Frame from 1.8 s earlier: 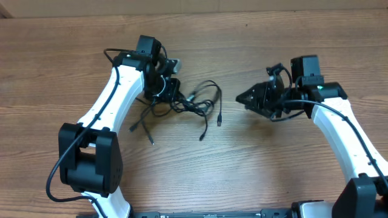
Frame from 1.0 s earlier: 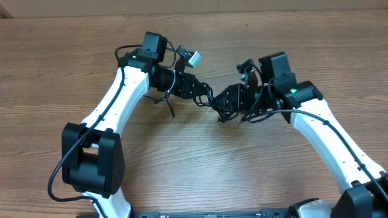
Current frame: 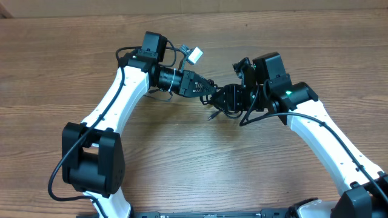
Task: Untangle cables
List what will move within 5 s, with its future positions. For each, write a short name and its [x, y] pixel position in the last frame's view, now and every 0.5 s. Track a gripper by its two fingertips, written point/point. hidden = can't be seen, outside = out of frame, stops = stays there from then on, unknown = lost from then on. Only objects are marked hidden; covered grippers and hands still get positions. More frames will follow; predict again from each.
tangled black cables: [216, 102] [219, 102] [223, 102] [226, 102] [220, 103] [212, 101] [206, 97] [206, 102] [200, 110] [210, 111] [220, 113]
robot's left gripper: [214, 90]/[215, 90] [213, 86]/[213, 86] [214, 85]/[214, 85] [213, 86]/[213, 86] [206, 86]/[206, 86] [188, 89]/[188, 89] [184, 93]/[184, 93] [184, 93]/[184, 93] [188, 94]/[188, 94] [201, 95]/[201, 95] [210, 95]/[210, 95]
robot's right gripper: [215, 100]/[226, 99] [213, 96]/[223, 92] [212, 88]/[220, 83] [215, 92]/[215, 92] [214, 97]/[214, 97] [213, 90]/[213, 90] [237, 83]/[237, 83] [258, 92]/[258, 92] [264, 94]/[278, 100] [250, 93]/[263, 104] [234, 93]/[246, 108]

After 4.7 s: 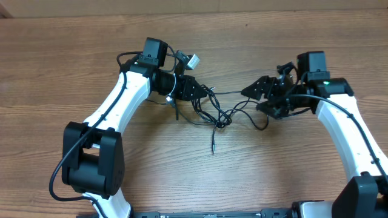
tangled black cables: [217, 112] [221, 113] [226, 113] [220, 113] stops
robot's left gripper: [206, 94]/[206, 94] [214, 97]/[214, 97] [218, 95]/[219, 95] [204, 94]/[204, 94] [190, 97]/[210, 93] [198, 104]/[214, 102] [212, 100]/[218, 100] [212, 102]/[221, 102] [210, 103]/[220, 103] [215, 107]/[223, 107] [214, 107]/[227, 108]
robot's right gripper: [242, 95]/[255, 107] [231, 90]/[242, 104] [237, 99]/[237, 99] [247, 99]/[247, 99] [254, 101]/[256, 102] [260, 99]/[263, 102] [262, 103]/[267, 108] [263, 103]/[268, 108] [262, 103]/[268, 108] stops

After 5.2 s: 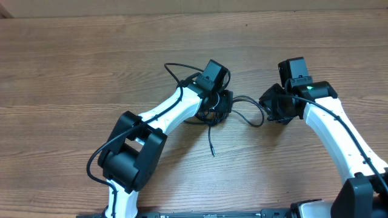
tangled black cables: [218, 113] [219, 113] [218, 111] [215, 90] [213, 96] [214, 98] [213, 97] [211, 95] [208, 92] [202, 88] [207, 92]
robot's left gripper: [216, 104]/[232, 104] [220, 105]/[235, 106] [227, 106]/[228, 106] [224, 80]/[224, 80] [223, 81]/[224, 81] [225, 82]/[225, 81] [225, 82]/[225, 81] [225, 81]/[225, 81] [222, 83]/[222, 83] [202, 80]/[202, 80] [205, 85]/[209, 81]
robot's right gripper: [262, 104]/[269, 112] [262, 106]/[270, 113] [262, 107]/[270, 114] [257, 106]/[264, 113] [239, 99]/[248, 105] [235, 98]/[242, 103] [223, 103]/[233, 107] [220, 97]/[230, 102] [235, 105]/[244, 109] [249, 107]/[262, 113] [221, 106]/[236, 112]

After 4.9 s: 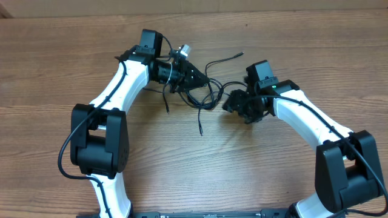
tangled black cables: [207, 92] [207, 91] [207, 91] [207, 91] [207, 91] [207, 91] [211, 90] [214, 92] [215, 101] [215, 105] [217, 109]
robot's left gripper: [207, 83]/[209, 80] [193, 97]/[197, 95] [207, 92]/[220, 90] [212, 86]/[224, 82] [213, 87]/[223, 82] [217, 84]/[228, 79] [223, 83]/[223, 83] [218, 84]/[218, 84] [218, 99]/[218, 99] [218, 99]/[219, 99] [219, 103]/[219, 102]
robot's right gripper: [224, 108]/[239, 114] [220, 100]/[235, 106] [234, 94]/[245, 100] [246, 92]/[256, 100] [246, 92]/[256, 100] [246, 92]/[256, 100] [247, 93]/[256, 100] [240, 83]/[245, 90] [229, 99]/[235, 106] [219, 112]/[228, 118] [220, 111]/[230, 116]

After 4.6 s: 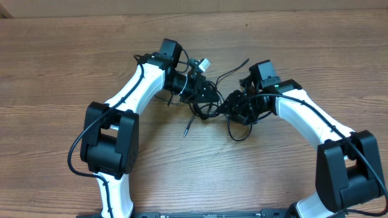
tangled black cables: [215, 105] [218, 110] [221, 114] [223, 118] [225, 118] [226, 117] [226, 117] [226, 113] [227, 110] [245, 103] [268, 95]
robot's left gripper: [219, 99]/[219, 99] [220, 103]/[220, 103] [221, 105]/[221, 105] [221, 108]/[221, 108] [213, 106]/[213, 106] [210, 104]/[210, 104] [211, 101]/[211, 101] [210, 106]/[210, 106] [220, 94]/[220, 94] [213, 70]/[213, 70] [168, 72]/[168, 72]
robot's right gripper: [219, 112]/[228, 117] [221, 111]/[230, 116] [228, 118]/[235, 122] [239, 121]/[244, 123] [245, 123]/[250, 125] [245, 122]/[250, 124] [245, 126]/[251, 128] [242, 123]/[248, 125] [237, 118]/[245, 121] [264, 111]/[264, 111] [301, 115]/[301, 115]

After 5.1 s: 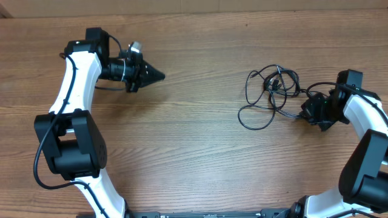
tangled black cables: [273, 94] [271, 93] [270, 94] [270, 94] [260, 96] [227, 100] [221, 100] [213, 101] [205, 103] [202, 106] [200, 107]
robot's left gripper: [164, 78]/[165, 78] [184, 93]/[199, 87] [223, 88]/[246, 88] [229, 91]/[244, 90] [229, 82]/[229, 82] [191, 60]/[191, 60] [171, 80]/[171, 80] [149, 94]/[149, 94] [135, 93]/[135, 93] [148, 87]/[162, 83] [179, 77]/[193, 73]
robot's right gripper: [301, 115]/[301, 115] [290, 114]/[290, 114] [276, 115]/[277, 116] [276, 115]/[277, 116] [277, 115]/[278, 116] [272, 114]/[285, 124] [280, 118]/[287, 124] [286, 120]/[287, 120] [283, 115]/[285, 117] [272, 112]/[279, 118] [271, 112]/[278, 118]

